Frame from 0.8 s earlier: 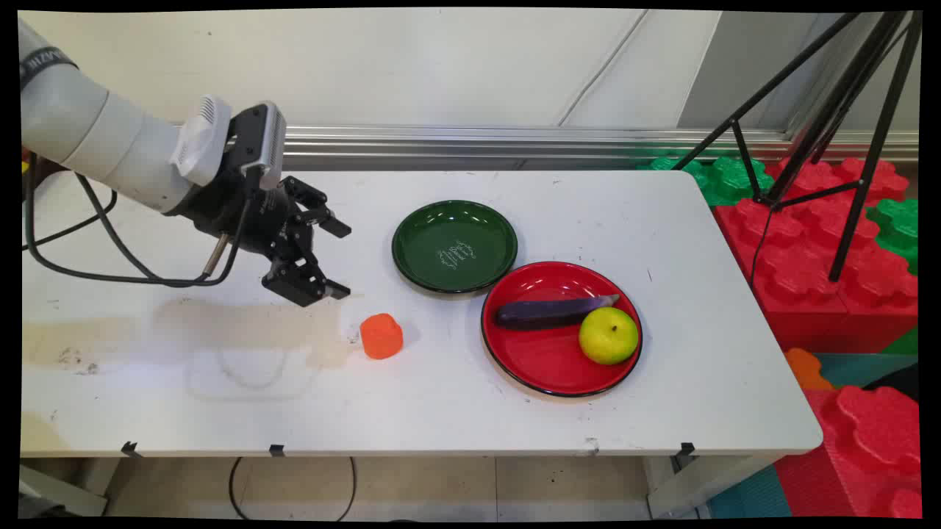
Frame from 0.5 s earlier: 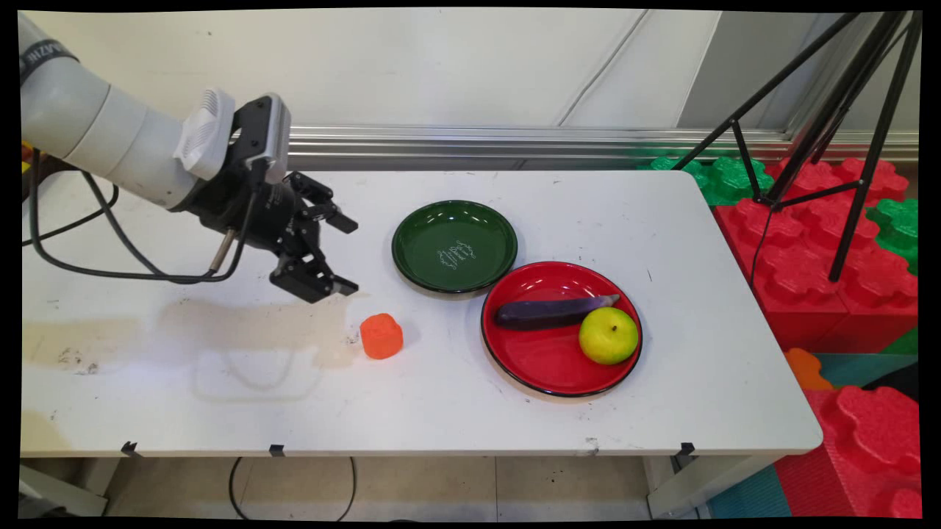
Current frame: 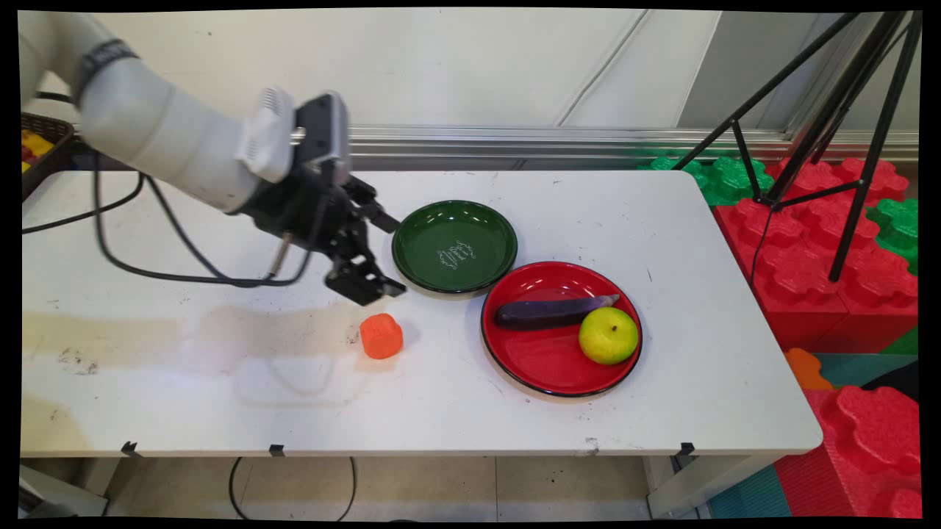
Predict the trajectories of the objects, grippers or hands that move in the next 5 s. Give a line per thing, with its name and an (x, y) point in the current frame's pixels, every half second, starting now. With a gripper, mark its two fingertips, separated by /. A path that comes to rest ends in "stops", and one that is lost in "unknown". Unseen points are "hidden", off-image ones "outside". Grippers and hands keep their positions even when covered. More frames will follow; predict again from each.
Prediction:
purple eggplant: (551, 313) (551, 313) (551, 313) (551, 313) (551, 310) (550, 299) (549, 288) (510, 259) (465, 227) (397, 211) (361, 222)
black robot gripper: (404, 289)/(400, 228) (462, 299)/(451, 237) (505, 314)/(493, 256) (539, 329)/(527, 275) (552, 335)/(543, 287) (551, 318)/(543, 283) (549, 301)/(544, 278) (508, 271)/(505, 250) (461, 239)/(460, 219) (396, 220)/(399, 201) (356, 231)/(362, 212)

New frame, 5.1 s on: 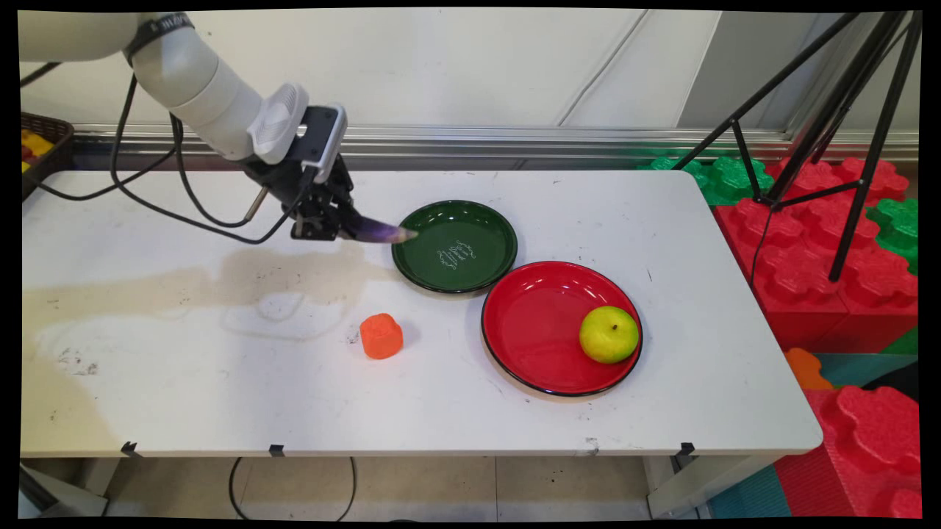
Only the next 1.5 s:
purple eggplant: (354, 226) (348, 243) (342, 259) (338, 270)
black robot gripper: (347, 235)/(354, 216) (340, 252)/(355, 231) (334, 268)/(355, 246) (329, 279)/(356, 256)

